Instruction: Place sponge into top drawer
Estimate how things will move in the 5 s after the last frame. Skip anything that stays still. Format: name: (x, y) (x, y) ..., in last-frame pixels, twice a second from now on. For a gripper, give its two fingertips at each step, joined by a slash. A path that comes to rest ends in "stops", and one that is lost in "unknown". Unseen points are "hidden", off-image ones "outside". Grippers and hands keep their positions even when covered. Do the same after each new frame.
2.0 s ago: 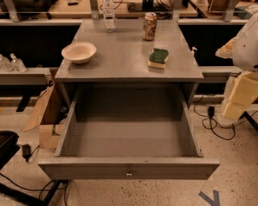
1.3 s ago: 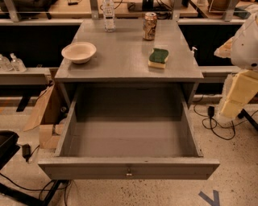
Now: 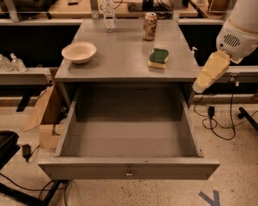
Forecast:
robot gripper with yellow fingers: (196, 91)/(236, 62) (192, 87)/(238, 63) (185, 78)/(234, 60) (176, 67)/(231, 56) (172, 58)/(232, 53) (171, 55)/(230, 56) (168, 54)/(224, 59) (163, 50)/(216, 57) (162, 47)/(214, 56) (160, 44)/(209, 57) (155, 43)/(200, 60)

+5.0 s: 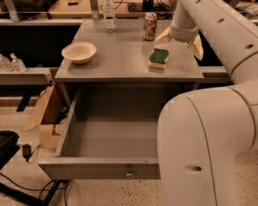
green and yellow sponge: (158, 58) (158, 58) (158, 58) (158, 58) (158, 58) (160, 59) (161, 59) (163, 53) (164, 48) (160, 52) (146, 65)
robot gripper with yellow fingers: (155, 43)/(200, 60) (148, 44)/(192, 58) (144, 47)/(185, 57) (142, 52)/(178, 58) (145, 58)/(171, 62) (150, 56)/(170, 60) (152, 56)/(169, 59) (154, 51)/(172, 54) (153, 44)/(175, 49) (147, 48)/(170, 52) (135, 64)/(156, 64)

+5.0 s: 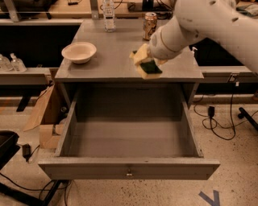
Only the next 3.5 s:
green and yellow sponge: (146, 65) (143, 74) (139, 83) (135, 95) (131, 110) (127, 124) (125, 129) (125, 129)
robot gripper with yellow fingers: (135, 64)/(156, 64) (132, 73)/(153, 72) (127, 84)/(149, 81) (123, 97)/(144, 92) (120, 113)/(139, 107) (117, 129)/(134, 121) (116, 134)/(132, 126) (116, 134)/(132, 126)

